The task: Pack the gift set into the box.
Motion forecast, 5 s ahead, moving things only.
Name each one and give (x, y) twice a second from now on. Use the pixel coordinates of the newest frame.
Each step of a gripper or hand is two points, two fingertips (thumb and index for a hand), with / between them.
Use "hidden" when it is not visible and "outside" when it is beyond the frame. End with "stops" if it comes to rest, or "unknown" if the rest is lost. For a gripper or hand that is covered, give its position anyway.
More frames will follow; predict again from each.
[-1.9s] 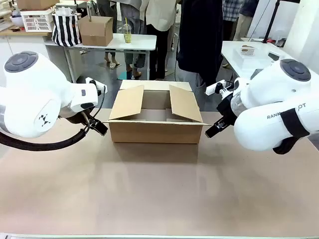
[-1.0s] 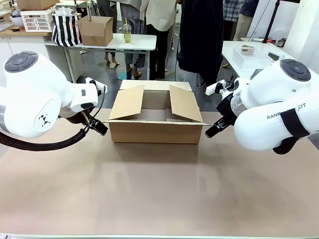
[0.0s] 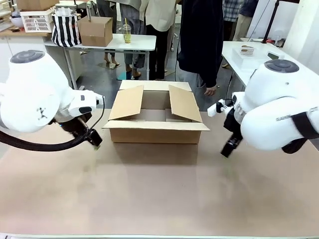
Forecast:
hand on the left: (216, 91)/(212, 95) (217, 92)/(213, 96) (217, 91)/(213, 95) (216, 91)/(212, 95) (217, 91)/(213, 95) (217, 91)/(213, 95) outside outside (267, 36)/(269, 39) outside outside
robot's left gripper: (98, 147)/(80, 137) (87, 120)/(70, 112) (91, 129)/(74, 121) (102, 95)/(98, 99) (92, 60)/(96, 80) (98, 63)/(102, 81) (124, 72)/(119, 88) (139, 101)/(121, 104) (142, 107)/(123, 102) (151, 103)/(131, 100) (151, 103)/(131, 100)
robot's right gripper: (237, 142)/(224, 156) (255, 109)/(240, 117) (252, 115)/(237, 123) (223, 100)/(213, 96) (228, 73)/(233, 55) (221, 71)/(224, 53) (224, 70)/(227, 53) stops

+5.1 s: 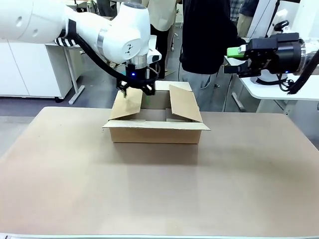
hand on the right: outside outside outside outside outside outside outside outside (263, 38)/(269, 39) outside (228, 44)/(230, 47)
robot's left gripper: (147, 101)/(127, 96) (136, 93)/(116, 85) (137, 91)/(116, 83) (142, 102)/(123, 95) (140, 105)/(120, 97) (134, 97)/(114, 89) (122, 85)/(101, 77) (101, 83)/(78, 75) (94, 93)/(71, 95) (88, 95)/(68, 104) (86, 94)/(66, 102)

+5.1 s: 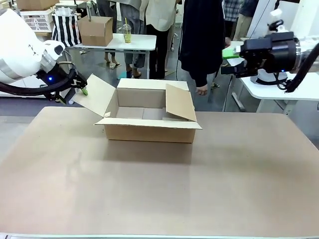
grey CAMPUS pouch: (269, 78) (269, 78) (268, 76) (266, 74) hidden hidden (250, 54) (249, 54) (248, 54) (248, 54) hidden
hand on the left: (207, 91)/(204, 95) (243, 63)/(238, 69) (263, 62)/(259, 69) (271, 77)/(269, 83) outside outside (238, 62)/(233, 69) outside outside outside outside
robot's right gripper: (217, 72)/(218, 55) (171, 85)/(158, 74) (182, 92)/(167, 95) (180, 86)/(163, 90) (181, 92)/(161, 96) (185, 99)/(165, 104) (196, 88)/(176, 91) (218, 86)/(196, 89) (226, 98)/(205, 98) stops

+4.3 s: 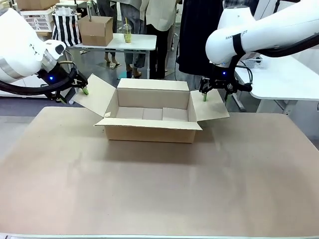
white plastic basket: (250, 58) (247, 57) (243, 55) hidden (189, 67) (176, 62) (157, 67) (151, 97) (152, 110) (152, 113) (152, 113)
grey CAMPUS pouch: (248, 54) hidden hidden hidden (183, 64) (170, 58) (152, 60) (148, 91) (148, 106) (148, 110) (148, 110)
hand on the left: outside outside outside (210, 62)/(209, 68) (186, 61)/(184, 67) (152, 56)/(149, 62) (129, 58)/(123, 63) (121, 89)/(114, 92) (123, 102)/(115, 108) (137, 60)/(138, 67) outside
hand on the right: outside outside outside outside outside outside (186, 59)/(191, 63) (180, 86)/(189, 92) (176, 98)/(189, 106) (181, 62)/(178, 65) outside

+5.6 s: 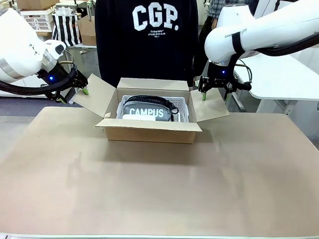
hand on the left: outside outside outside outside outside (131, 77)/(129, 89) (129, 81)/(128, 92) (125, 83)/(127, 92) (124, 83)/(120, 93) (127, 88)/(116, 97) (129, 96)/(115, 103)
hand on the right: outside outside outside (197, 103)/(198, 109) (198, 98)/(199, 105) (201, 81)/(204, 91) (184, 70)/(185, 85) (184, 83)/(181, 92) (186, 85)/(184, 96) (176, 90)/(178, 99) (169, 94)/(172, 102)
robot's left gripper: (87, 94)/(66, 102) (87, 83)/(67, 94) (57, 28)/(45, 57) (22, 14)/(21, 52) (35, 13)/(31, 51) stops
robot's right gripper: (225, 100)/(205, 99) (228, 90)/(207, 87) (263, 56)/(250, 29) (292, 62)/(298, 24) (283, 51)/(286, 12) stops

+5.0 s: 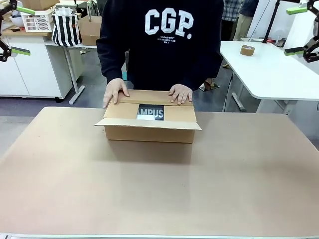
brown cardboard box: (151, 114) (151, 114) (151, 114) (151, 114) (151, 114) (151, 118) (164, 124) (163, 124) (158, 140) stops
hand on the left: (129, 96)/(115, 103) (109, 109)/(102, 117) (107, 99)/(114, 102) (114, 103)/(117, 108) (122, 107)/(121, 115) (126, 108)/(122, 116) (145, 94)/(133, 100) (152, 95)/(143, 98) (152, 106)/(141, 110) stops
hand on the right: (169, 94)/(172, 102) (169, 94)/(172, 102) (170, 90)/(172, 100) (167, 90)/(171, 100) (163, 90)/(169, 99) (170, 101)/(177, 105) (174, 90)/(175, 98) (168, 94)/(177, 98) (170, 106)/(180, 112) stops

